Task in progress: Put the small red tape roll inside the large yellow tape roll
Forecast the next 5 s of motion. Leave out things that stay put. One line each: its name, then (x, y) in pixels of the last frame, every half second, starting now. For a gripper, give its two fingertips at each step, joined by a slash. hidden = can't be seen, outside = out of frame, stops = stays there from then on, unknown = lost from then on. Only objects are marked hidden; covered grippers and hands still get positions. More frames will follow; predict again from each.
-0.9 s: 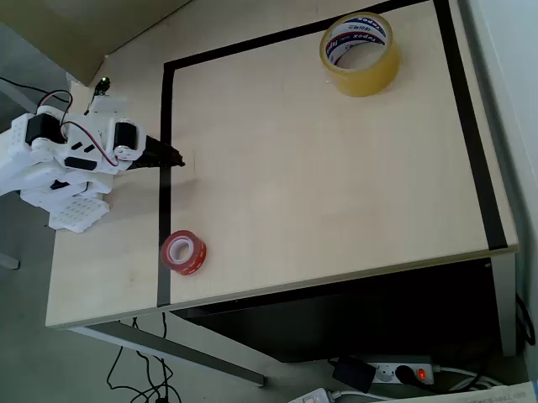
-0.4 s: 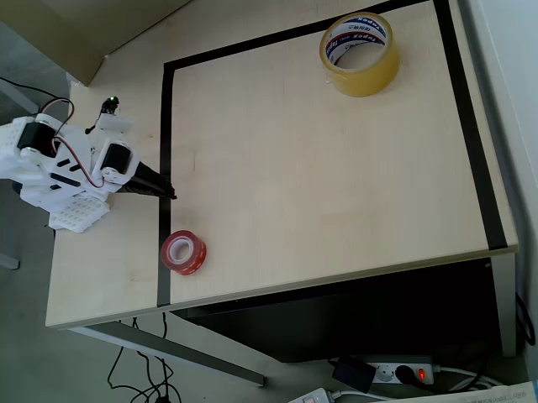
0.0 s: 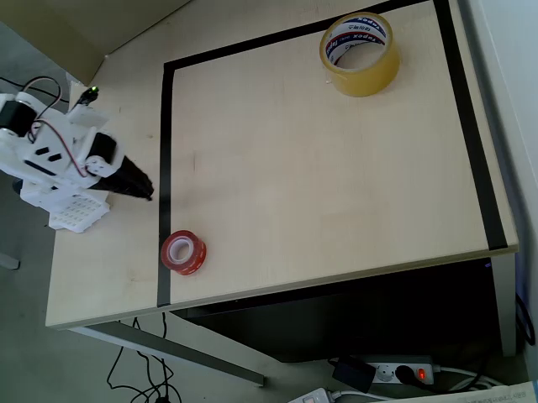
small red tape roll: (183, 253) (183, 253) (183, 253) (185, 252) (188, 252) (188, 252) (188, 252) (185, 250) (236, 145) (288, 39) (319, 0)
gripper: (151, 196)/(153, 195) (121, 235)/(140, 238) (137, 246)/(161, 251) (148, 251)/(173, 255) (161, 258)/(175, 260) (152, 236)/(171, 235) (164, 248)/(184, 249) (176, 255)/(182, 255) (225, 193)/(230, 189) (292, 64)/(295, 56) (329, 1)/outside

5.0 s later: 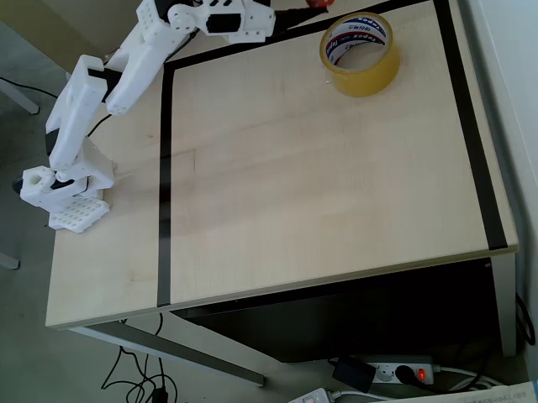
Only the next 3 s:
small red tape roll: (319, 0) (342, 18) (355, 54) (357, 61) stops
gripper: (329, 1)/outside (348, 41)/(350, 33) (343, 59)/(351, 36) (313, 76)/(313, 76) (202, 86)/(202, 86) (201, 121)/(201, 121) (192, 142)/(192, 142)

